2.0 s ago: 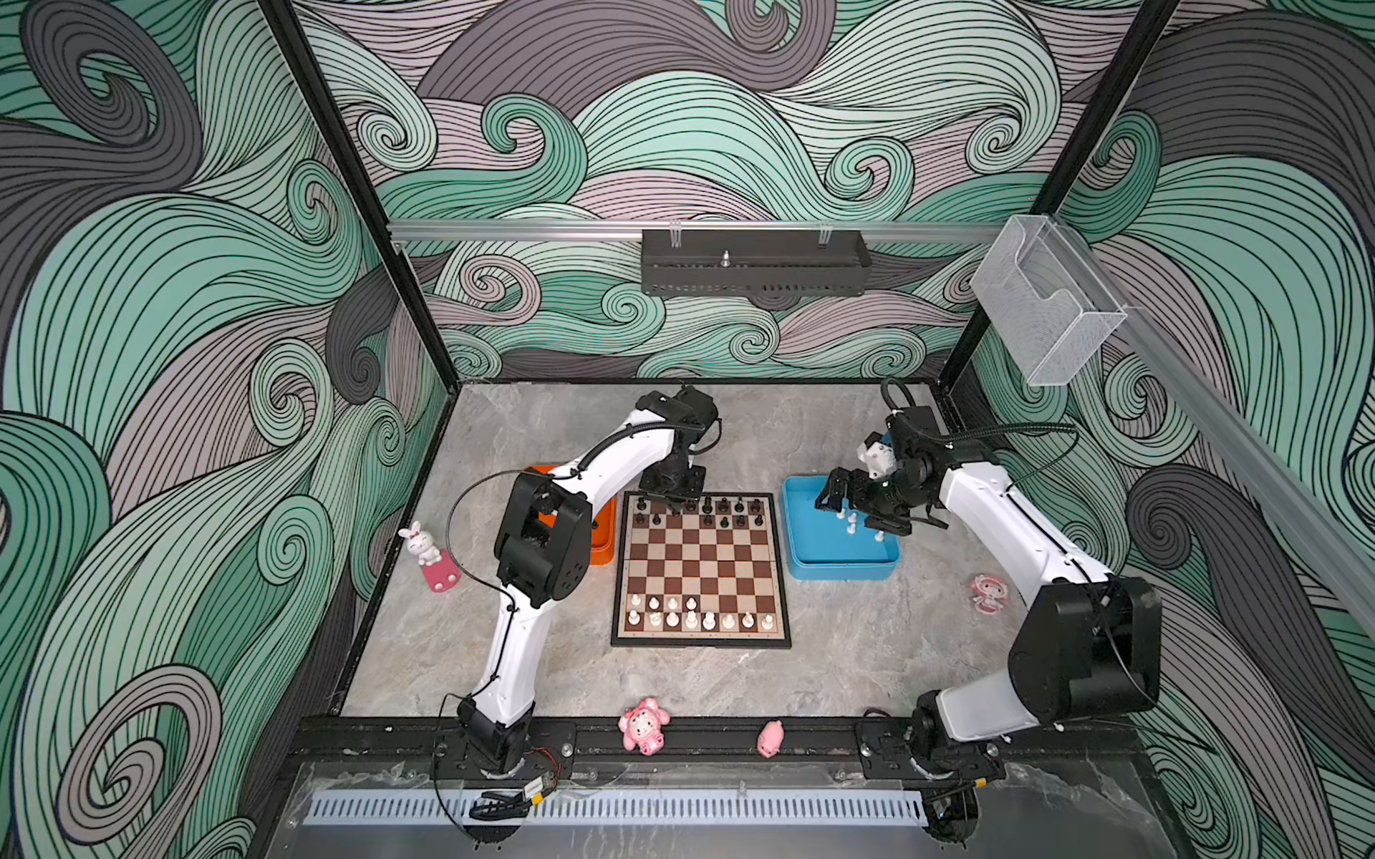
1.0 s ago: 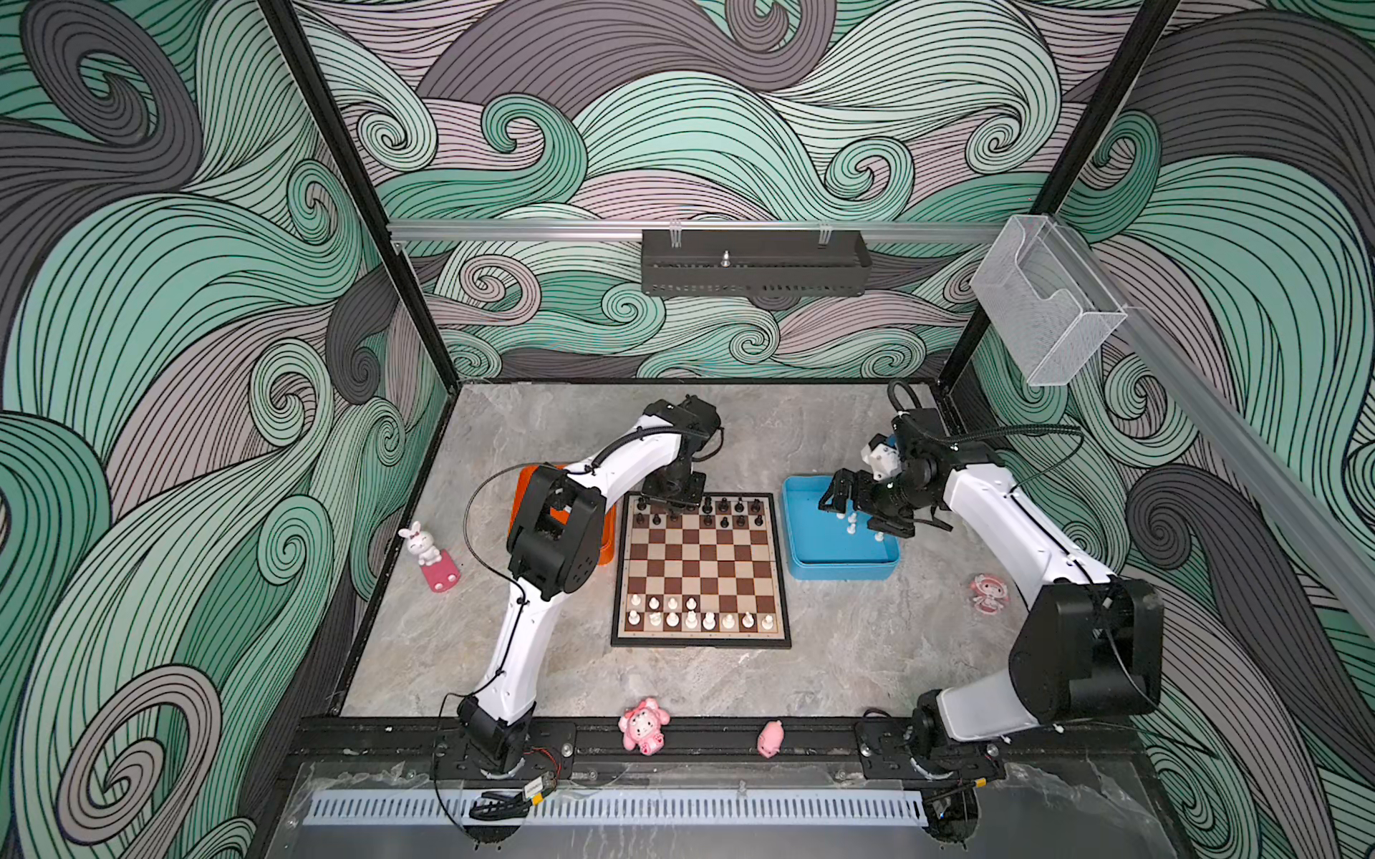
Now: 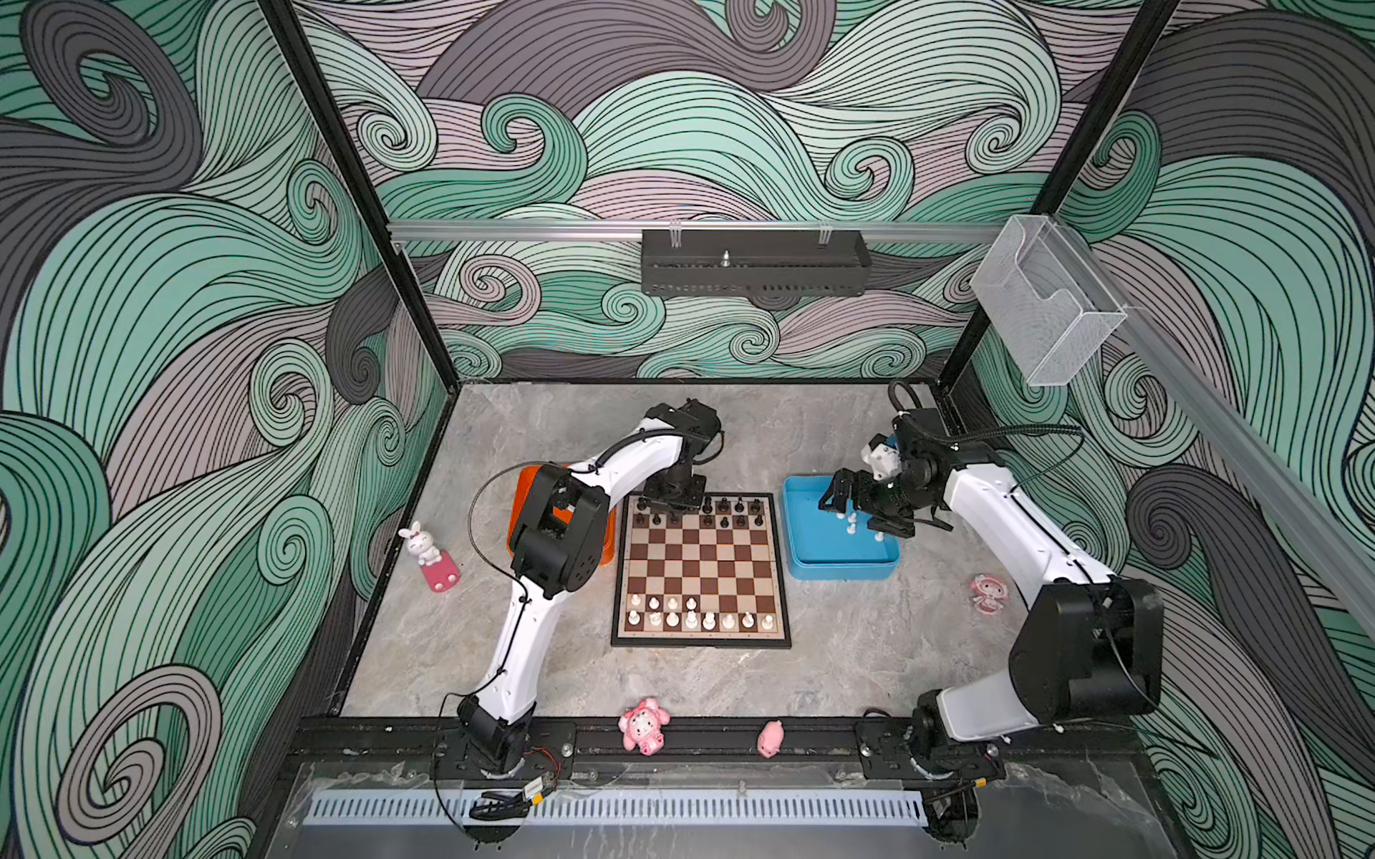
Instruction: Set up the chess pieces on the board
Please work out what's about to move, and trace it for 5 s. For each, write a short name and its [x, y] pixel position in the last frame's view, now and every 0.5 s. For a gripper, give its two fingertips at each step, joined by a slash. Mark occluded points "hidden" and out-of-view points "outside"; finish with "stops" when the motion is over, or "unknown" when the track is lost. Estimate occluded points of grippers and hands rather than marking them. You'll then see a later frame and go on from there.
robot's left gripper: [673, 515]/[678, 516] [673, 516]/[678, 517] [672, 516]/[680, 517] [671, 515]/[682, 517] [668, 512]/[681, 515] [659, 495]/[680, 499] [592, 481]/[641, 480] [523, 499]/[572, 485] stops
robot's right gripper: [821, 506]/[867, 524] [821, 506]/[867, 525] [821, 506]/[867, 525] [821, 506]/[867, 525] [822, 506]/[868, 525] [828, 507]/[875, 526] [836, 508]/[882, 524] [840, 517]/[877, 528] [842, 521]/[867, 528] stops

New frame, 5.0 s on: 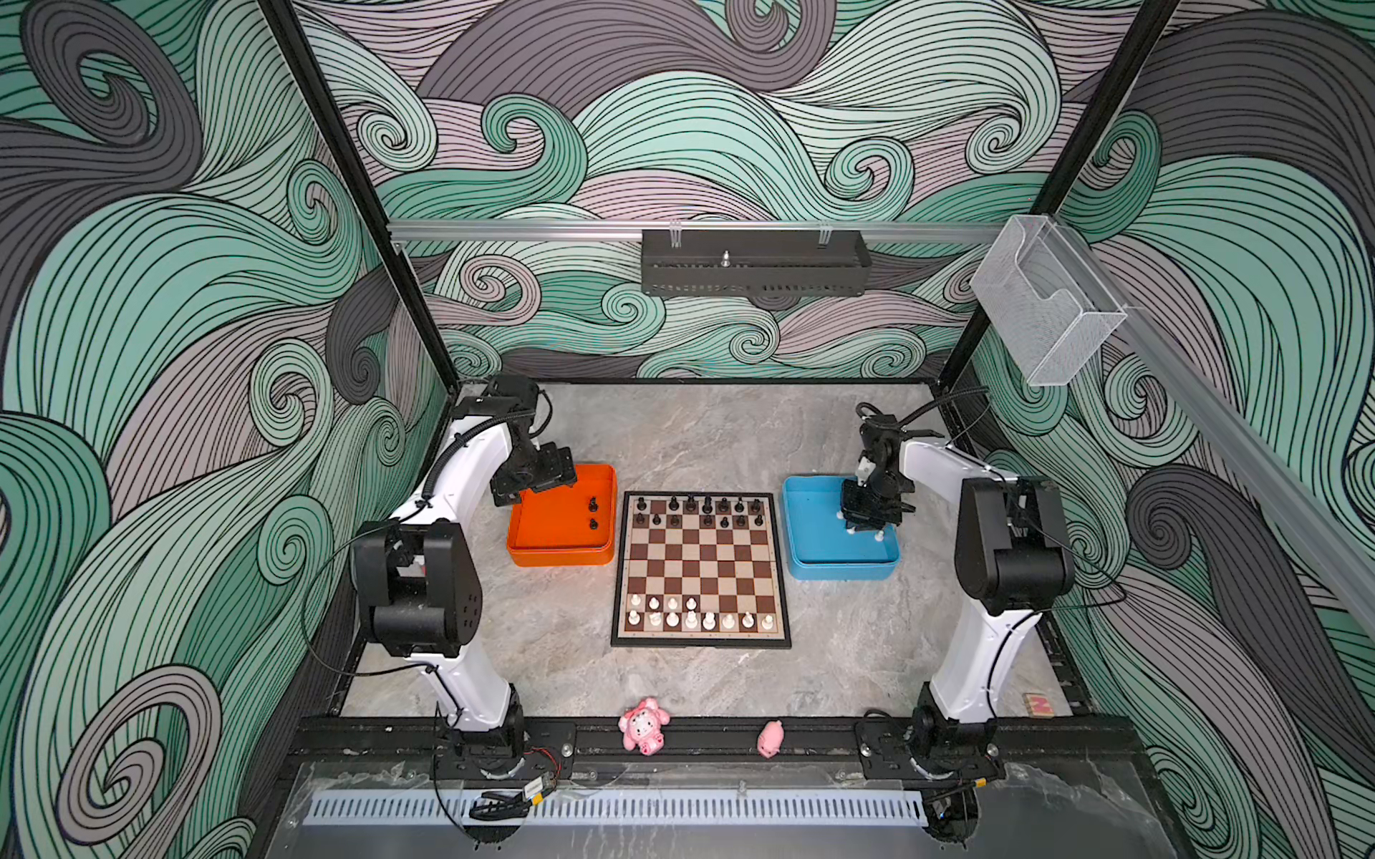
white chess pawn: [851, 526] [851, 526] [849, 520] [796, 558] [767, 582] [758, 592] [758, 596] [758, 599] stops
robot's right gripper: [847, 526]/[855, 528] [850, 527]/[854, 528] [847, 518]/[851, 519] [785, 549]/[789, 548] [771, 585]/[774, 584] [766, 590]/[770, 589] [764, 595]/[767, 594] [763, 600]/[767, 599] [763, 603]/[767, 602] [761, 604]/[770, 602] [758, 598]/[775, 593]

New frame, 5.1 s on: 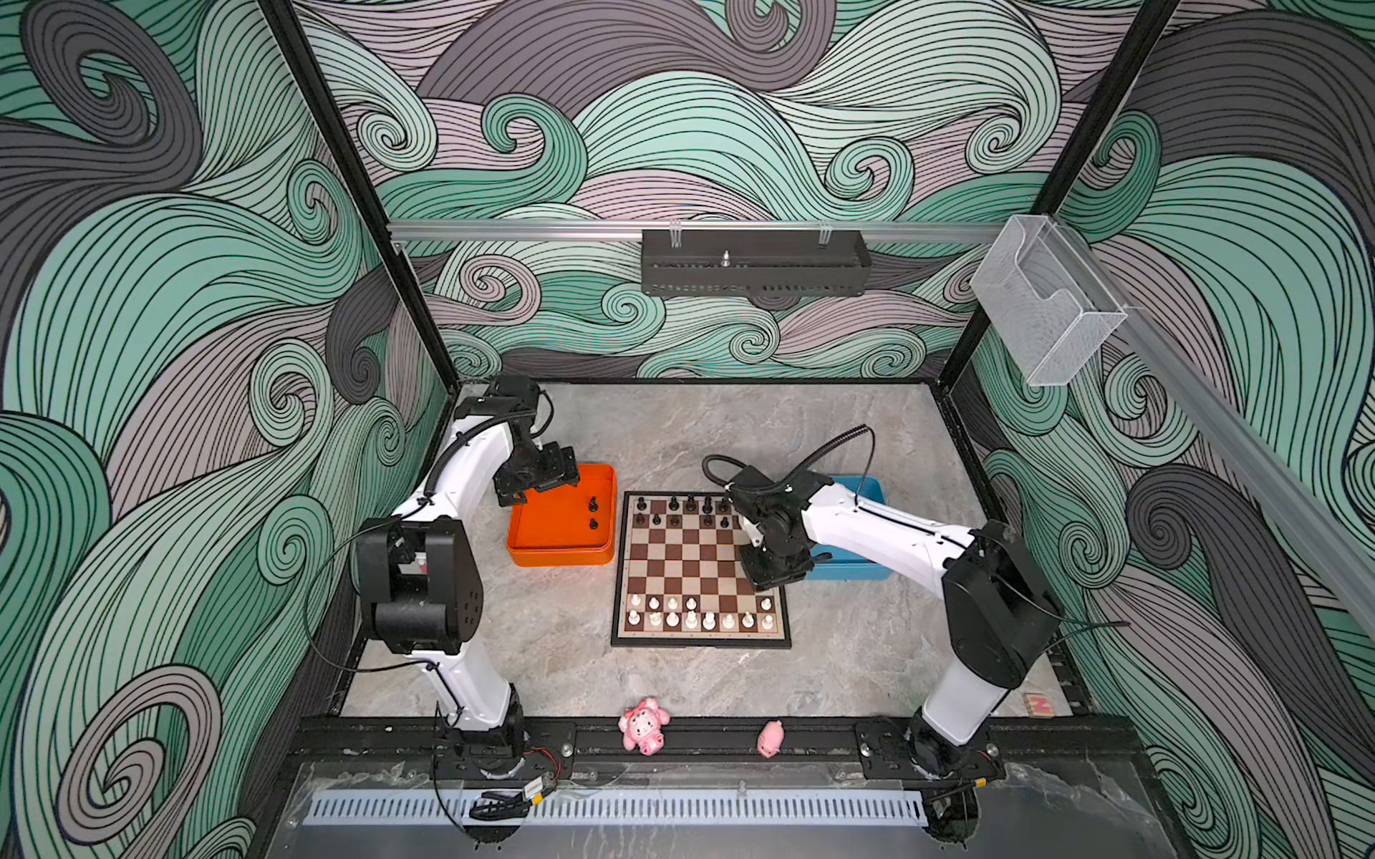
black chess knight: [593, 505] [593, 505] [593, 505] [593, 505] [593, 505] [593, 505] [593, 505] [591, 503] [586, 498] [605, 489] [640, 490]
robot's left gripper: [528, 500]/[575, 484] [544, 499]/[590, 489] [559, 490]/[594, 490] [573, 496]/[601, 498] [585, 501]/[599, 503] [588, 506]/[598, 507] [590, 505]/[597, 506] [592, 504]/[595, 504] [585, 505]/[588, 506] [598, 483]/[601, 483] [645, 495]/[647, 495]
robot's right gripper: [754, 588]/[774, 582] [772, 519]/[815, 517] [790, 522]/[834, 523] stops

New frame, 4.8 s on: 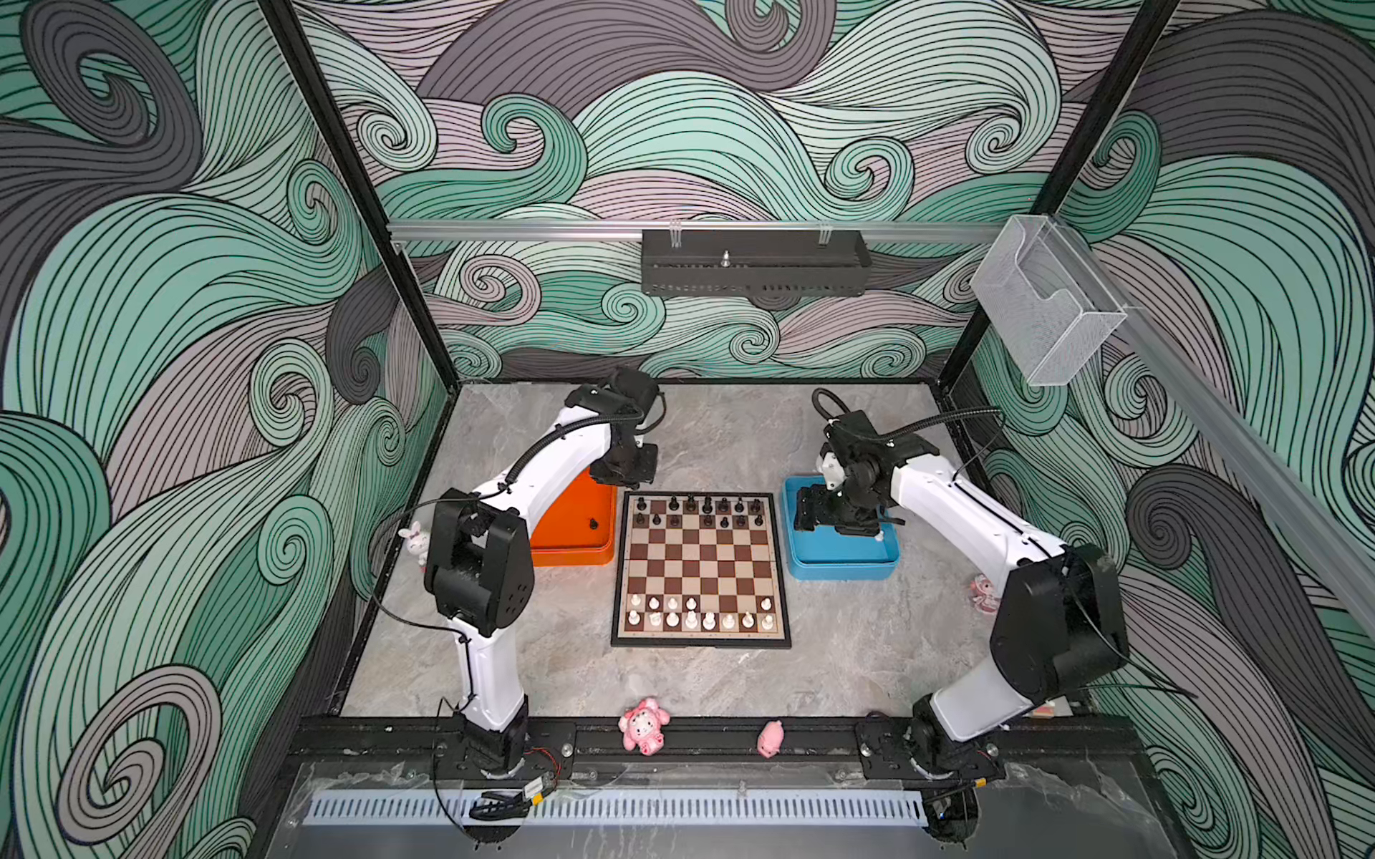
black chess knight: [634, 485] [649, 496] [655, 498] stops
robot's left gripper: [631, 483]/[634, 483] [653, 499]/[656, 499] [658, 498]/[661, 499] [659, 499]/[662, 499] [657, 500]/[660, 500] [657, 503]/[660, 503] [657, 503]/[660, 503] [654, 503]/[662, 504] [652, 502]/[666, 503] [643, 482]/[662, 484] [571, 461]/[617, 458]
robot's right gripper: [796, 526]/[839, 530] [800, 528]/[842, 533] [803, 529]/[846, 534] [803, 527]/[846, 532] [804, 526]/[846, 532] [804, 526]/[846, 532] [804, 525]/[847, 532] [804, 528]/[847, 534] [805, 528]/[848, 534] [814, 521]/[856, 529] [825, 493]/[865, 503]

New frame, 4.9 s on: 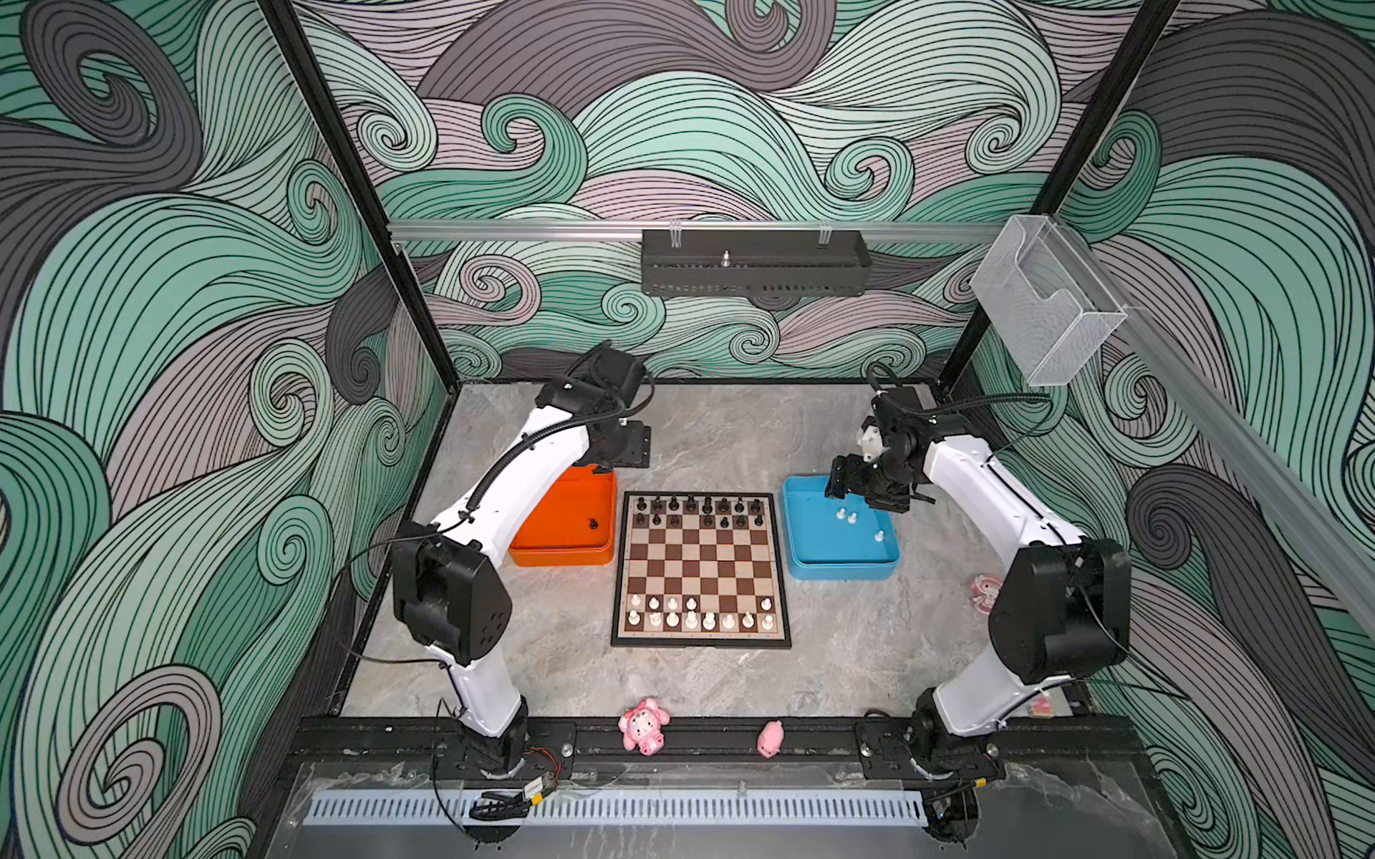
white chess pawn: [853, 515] [853, 515] [853, 515] [853, 515] [853, 515] [853, 515] [853, 515] [855, 513] [849, 509] [807, 537] [771, 573]
robot's left gripper: [595, 455]/[638, 456] [512, 483]/[559, 473] [515, 484]/[561, 473] [520, 487]/[566, 476] [524, 481]/[569, 470] [528, 482]/[572, 470] [531, 482]/[575, 470] [533, 481]/[576, 469] [535, 480]/[578, 467] [535, 488]/[579, 475] [534, 494]/[577, 481]
robot's right gripper: [826, 494]/[868, 504] [832, 503]/[859, 510] [847, 509]/[863, 514] [854, 515]/[866, 519] [853, 516]/[864, 520] [851, 511]/[861, 514] [850, 513]/[858, 516] [852, 516]/[856, 517] [859, 497]/[863, 498] [797, 532]/[801, 532] [774, 571]/[778, 571]

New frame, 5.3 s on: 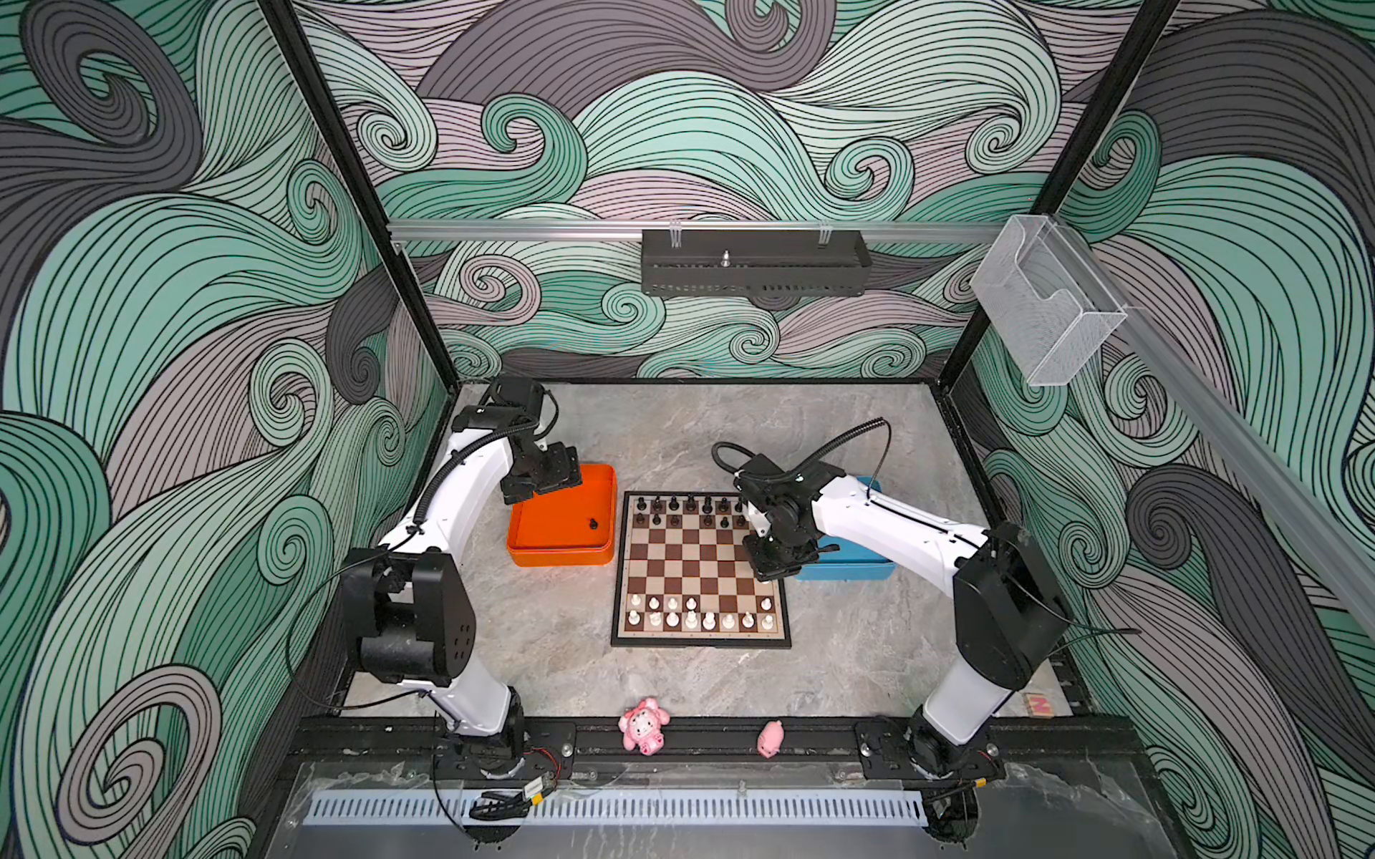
white chess pawn: [761, 580] [741, 594] [740, 598] stops
robot's right gripper: [764, 578]/[768, 577] [749, 589]/[753, 588] [746, 596]/[749, 594] [744, 597]/[747, 596] [744, 598]/[747, 597] [744, 598]/[747, 597] [745, 601]/[749, 600] [744, 602]/[751, 599] [744, 603]/[755, 600] [738, 566]/[757, 561] [782, 506]/[834, 509]

